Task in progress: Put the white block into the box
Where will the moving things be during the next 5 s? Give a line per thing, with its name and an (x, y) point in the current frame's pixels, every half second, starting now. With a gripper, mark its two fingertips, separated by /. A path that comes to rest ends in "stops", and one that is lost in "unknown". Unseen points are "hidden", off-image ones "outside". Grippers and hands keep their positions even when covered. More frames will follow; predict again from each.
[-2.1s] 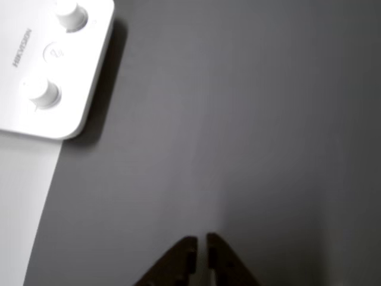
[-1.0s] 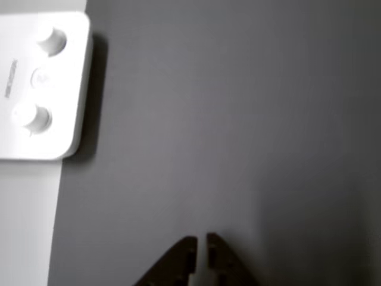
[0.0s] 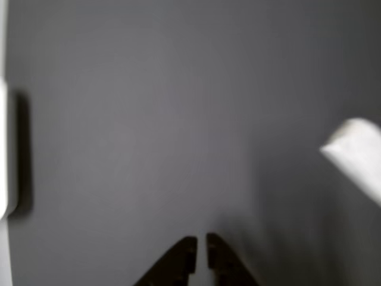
white block: (372, 163) (276, 169) (234, 171) (192, 188) (188, 192) (183, 188) (167, 191) (168, 194) (180, 187) (179, 188) (158, 201)
black gripper: (193, 238)/(210, 235) (193, 238)/(210, 235) (194, 239)/(210, 235) (194, 240)/(210, 236) (193, 239)/(210, 236) (193, 239)/(211, 235) (193, 239)/(211, 235) (190, 238)/(211, 235) (164, 234)/(210, 234) (122, 233)/(209, 234) (88, 237)/(209, 234)

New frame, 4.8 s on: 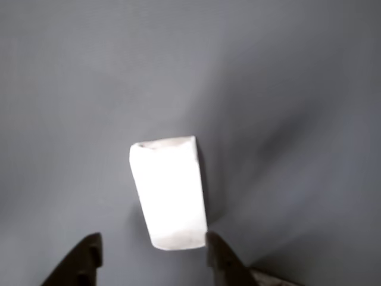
white block: (169, 193) (146, 209) (123, 226) (107, 239) (107, 247) (121, 252) (165, 249) (176, 247) stops
black gripper: (98, 234)/(209, 234) (76, 239)/(209, 234) (54, 244)/(209, 234) (41, 247)/(209, 234) (53, 244)/(209, 233) (78, 239)/(210, 232) (125, 232)/(211, 232) (138, 231)/(212, 232) stops

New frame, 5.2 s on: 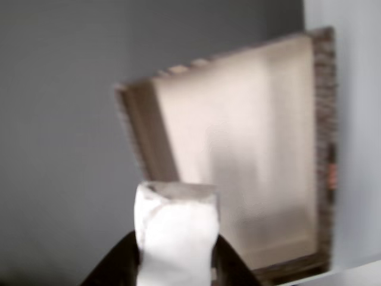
white block: (176, 248) (177, 248) (177, 248) (177, 248) (175, 248) (167, 247) (156, 238) (147, 201) (196, 191) (264, 207) hidden
black gripper: (138, 231)/(213, 233) (138, 231)/(213, 233) (138, 231)/(213, 233) (138, 231)/(213, 233) (135, 231)/(212, 233) (109, 235)/(211, 233) (38, 247)/(209, 234) (20, 253)/(209, 234) (37, 248)/(209, 234) (77, 239)/(210, 234) (143, 233)/(210, 234)

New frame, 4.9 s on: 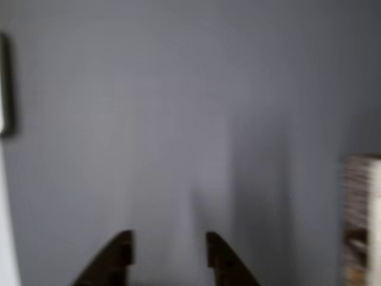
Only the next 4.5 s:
black gripper: (130, 232)/(210, 234) (194, 238)/(211, 235) stops

